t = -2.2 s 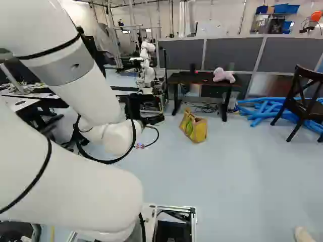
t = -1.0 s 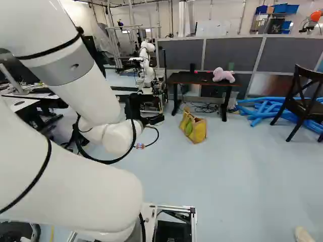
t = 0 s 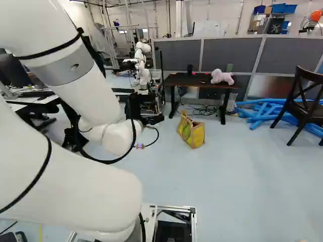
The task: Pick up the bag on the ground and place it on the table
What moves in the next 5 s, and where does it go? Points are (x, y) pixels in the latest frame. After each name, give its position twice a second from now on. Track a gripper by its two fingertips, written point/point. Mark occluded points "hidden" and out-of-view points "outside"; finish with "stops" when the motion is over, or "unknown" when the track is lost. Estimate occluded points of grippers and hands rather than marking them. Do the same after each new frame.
yellow and tan tote bag: (191, 131) (181, 133) (179, 138) (177, 143) (175, 150) (173, 158) (171, 166) (171, 173) stops
black two-finger gripper: (131, 102)/(152, 101) (131, 102)/(152, 101) (131, 102)/(152, 101) (131, 102)/(152, 101) (131, 102)/(152, 101) (131, 102)/(152, 101) (131, 102)/(152, 101) (132, 101)/(153, 101) (135, 100)/(155, 100) (141, 101)/(159, 102) (147, 103)/(164, 103)

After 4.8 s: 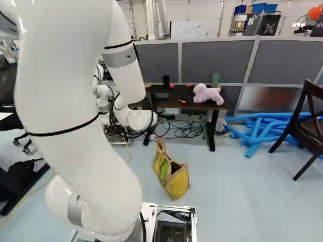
black two-finger gripper: (145, 102)/(162, 102) (151, 105)/(166, 105) (154, 109)/(169, 110) (154, 116)/(169, 116) (152, 125)/(168, 124) (150, 134)/(167, 132) (149, 143)/(167, 139) (151, 149)/(168, 144) (152, 154)/(170, 149) (154, 159)/(170, 154) (155, 163)/(171, 158)

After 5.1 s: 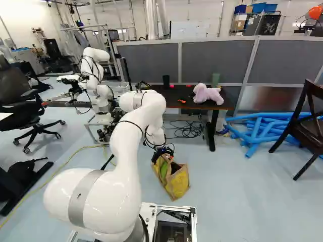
black two-finger gripper: (155, 164)/(172, 159) (157, 167)/(173, 163) (160, 170)/(176, 167) (166, 170)/(172, 168) (168, 169)/(170, 169) (167, 167)/(170, 166) (167, 164)/(169, 163) (165, 162)/(168, 162) (164, 161)/(167, 160) (163, 159)/(165, 159) (161, 158)/(163, 158)

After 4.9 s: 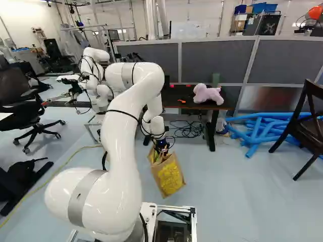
yellow and tan tote bag: (167, 169) (165, 170) (163, 170) (161, 170) (160, 167) (159, 165) (156, 161) (151, 157) (145, 153) (141, 148) (138, 143)
black two-finger gripper: (161, 158)/(164, 158) (159, 158)/(161, 157) (157, 156)/(160, 156) (155, 155)/(158, 154) (154, 152)/(156, 152) (153, 149)/(155, 148) (150, 144)/(153, 143) (147, 140)/(150, 139) (143, 135)/(146, 135) (141, 131)/(144, 130) (139, 126)/(142, 125)

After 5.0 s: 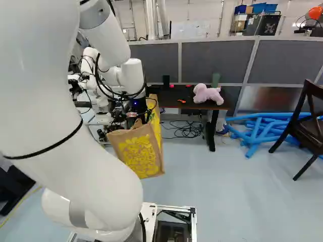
yellow and tan tote bag: (138, 143) (136, 139) (133, 137) (131, 131) (129, 124) (127, 118) (125, 109) (124, 101) (123, 97) stops
black two-finger gripper: (139, 126)/(142, 125) (138, 120)/(141, 119) (136, 114)/(139, 113) (135, 106)/(138, 105) (133, 97)/(136, 97) (132, 88)/(135, 88) (130, 77)/(134, 77) (129, 68)/(132, 68) (128, 64)/(132, 63) stops

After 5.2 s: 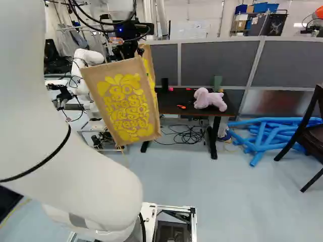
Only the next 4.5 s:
yellow and tan tote bag: (124, 97) (123, 97) (123, 97) (123, 97) (124, 97) (125, 97) (127, 95) (127, 93) stops
black two-finger gripper: (128, 64)/(132, 63) (128, 64)/(132, 63) (128, 64)/(132, 63) (128, 64)/(132, 63) (128, 64)/(132, 63) (129, 63)/(132, 62) (130, 62)/(134, 61) (130, 60)/(134, 60) (130, 60)/(133, 59) (127, 61)/(137, 59)

